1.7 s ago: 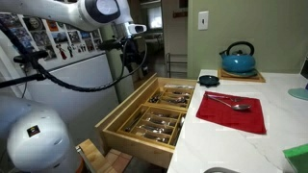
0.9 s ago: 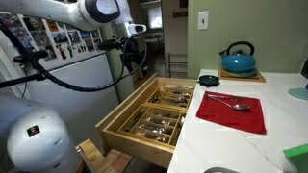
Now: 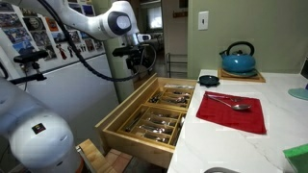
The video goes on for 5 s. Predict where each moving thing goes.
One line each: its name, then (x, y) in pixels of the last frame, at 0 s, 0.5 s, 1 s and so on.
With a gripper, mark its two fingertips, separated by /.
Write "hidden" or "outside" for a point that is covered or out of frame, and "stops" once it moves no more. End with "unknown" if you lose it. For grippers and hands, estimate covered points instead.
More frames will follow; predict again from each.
gripper: (151, 75)/(137, 76) (156, 79)/(143, 80) (157, 84)/(145, 85) (157, 84)/(145, 85) (159, 86)/(148, 87) (165, 89)/(154, 91) (165, 91)/(155, 95) (164, 92)/(155, 95) (163, 93)/(154, 97) (162, 95)/(155, 99) (162, 96)/(157, 99)

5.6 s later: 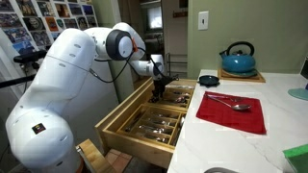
gripper: (162, 97)/(158, 100) (161, 98)/(159, 100) (161, 97)/(159, 99) (163, 97)/(161, 98) (163, 96)/(160, 98) (162, 94)/(158, 96) (162, 94)/(158, 96) (163, 95)/(159, 96) (163, 94)/(161, 95) (163, 93)/(161, 94) (162, 89)/(159, 90)

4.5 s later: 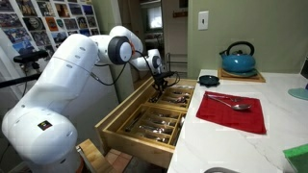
gripper: (163, 93)/(161, 94) (162, 89)/(159, 90) (161, 88)/(159, 89) (162, 89)/(160, 89) (165, 92)/(162, 93) (164, 94)/(162, 94) (163, 94)/(158, 95) (166, 95)/(156, 98) (165, 100)/(160, 102) stops

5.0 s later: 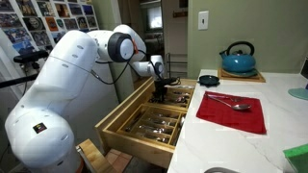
silver table knife: (160, 98) (161, 96) (162, 94) (169, 85) (177, 82) (180, 84) (181, 83) (183, 83) (191, 83) (201, 85) (211, 89)
gripper: (163, 100)/(160, 102) (162, 100)/(161, 101) (162, 93)/(160, 94) (169, 84)/(167, 85) (180, 81)/(178, 82) (181, 83)/(179, 84) (181, 84)/(178, 84) (185, 82)/(183, 82) (193, 81)/(190, 81) (203, 87)/(201, 86) (209, 91)/(207, 90)

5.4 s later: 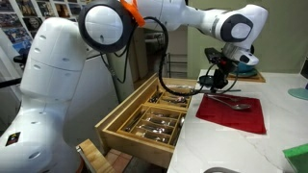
silver table knife: (217, 92) (226, 98) (228, 103) (227, 108) stops
gripper: (213, 94)/(212, 92) (221, 100)/(222, 98) (222, 106)/(222, 104) (220, 110)/(221, 108) (221, 110)/(222, 109) (222, 110)/(224, 108) (222, 109)/(225, 104) (224, 97)/(226, 87) (211, 79)/(206, 72) (194, 74)/(185, 69) (189, 76)/(178, 73)

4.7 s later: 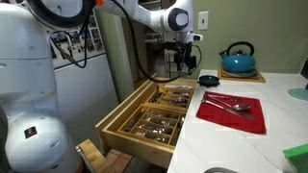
gripper: (190, 75)/(180, 71) (189, 76)/(178, 73) (185, 76)/(172, 74) (171, 79)/(159, 78) (165, 82)/(154, 83) (162, 85)/(151, 86) (162, 87)/(152, 88) (162, 87)/(152, 87) (161, 87)/(152, 88) (162, 89)/(153, 90) (161, 91)/(153, 92)

